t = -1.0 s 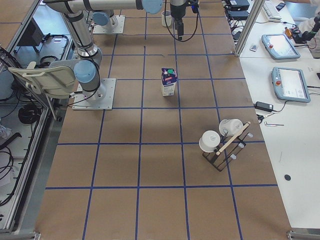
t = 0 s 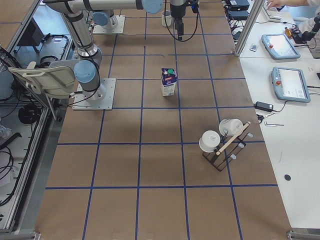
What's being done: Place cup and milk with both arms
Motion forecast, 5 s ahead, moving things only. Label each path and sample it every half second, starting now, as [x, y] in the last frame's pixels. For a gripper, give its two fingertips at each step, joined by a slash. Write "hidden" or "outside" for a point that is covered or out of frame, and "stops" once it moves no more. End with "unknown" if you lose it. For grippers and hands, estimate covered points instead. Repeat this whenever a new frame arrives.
right gripper: [181, 40]/[179, 35] [181, 40]/[179, 35] [181, 40]/[179, 35] [181, 40]/[179, 35] [181, 40]/[179, 35] [181, 40]/[179, 35] [179, 49]/[178, 45] [176, 62]/[176, 57] [175, 70]/[174, 65] [173, 77]/[172, 72] [172, 77]/[171, 72]

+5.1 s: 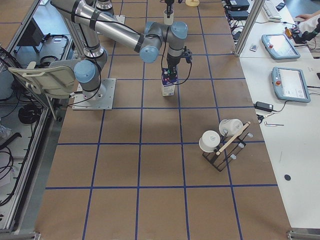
blue and white milk carton: [169, 82] [173, 77] [177, 73] [181, 68] [183, 63] [185, 58] [187, 54] stops
white cup: [169, 17] hidden hidden hidden [181, 47] stops
left gripper: [168, 16]/[170, 14] [171, 22]/[173, 20] [173, 28]/[175, 27] [176, 35]/[178, 33] [179, 43]/[181, 42] [179, 44]/[181, 42] [180, 44]/[182, 42] outside outside outside outside
right gripper: [171, 77]/[171, 73] [176, 72]/[175, 67] [180, 67]/[179, 62] [184, 62]/[183, 57] [186, 56]/[185, 52] [188, 51]/[187, 47] [189, 47]/[188, 43] [190, 46]/[189, 42] [189, 46]/[188, 42] [189, 46]/[188, 41] [193, 41]/[192, 36]

